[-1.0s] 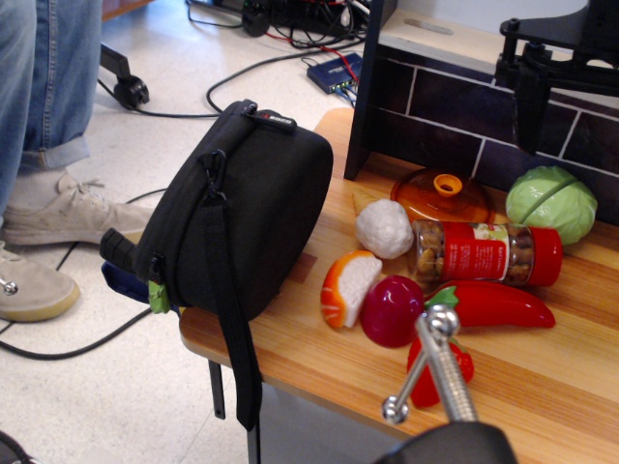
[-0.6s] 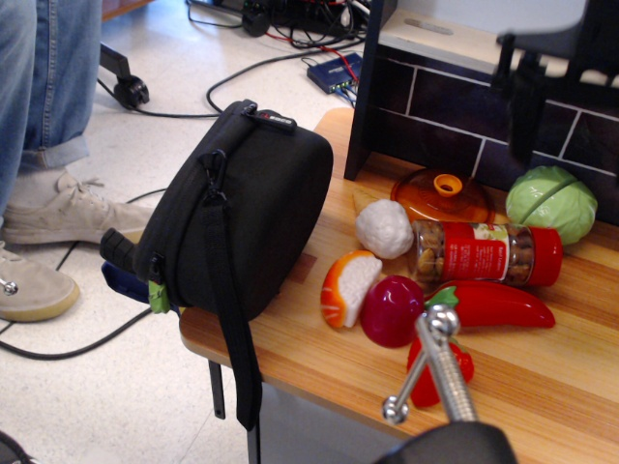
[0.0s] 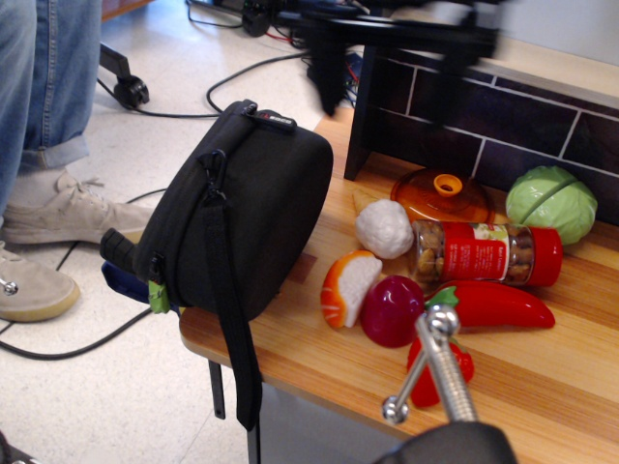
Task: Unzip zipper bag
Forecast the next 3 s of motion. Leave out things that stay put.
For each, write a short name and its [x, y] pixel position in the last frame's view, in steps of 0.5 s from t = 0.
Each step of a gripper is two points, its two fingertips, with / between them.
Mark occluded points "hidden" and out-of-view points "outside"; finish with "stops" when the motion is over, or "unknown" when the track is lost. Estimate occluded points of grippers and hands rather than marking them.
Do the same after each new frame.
black zipper bag: [235, 210] [235, 210] [235, 210] [235, 209] [237, 208] [243, 206] [250, 203]
black robot gripper: [330, 115]/[437, 126] [149, 190]/[236, 213] [83, 253]/[156, 283] [89, 287]/[154, 317] [105, 313]/[143, 333] [126, 308]/[150, 319] [155, 242]/[176, 249]

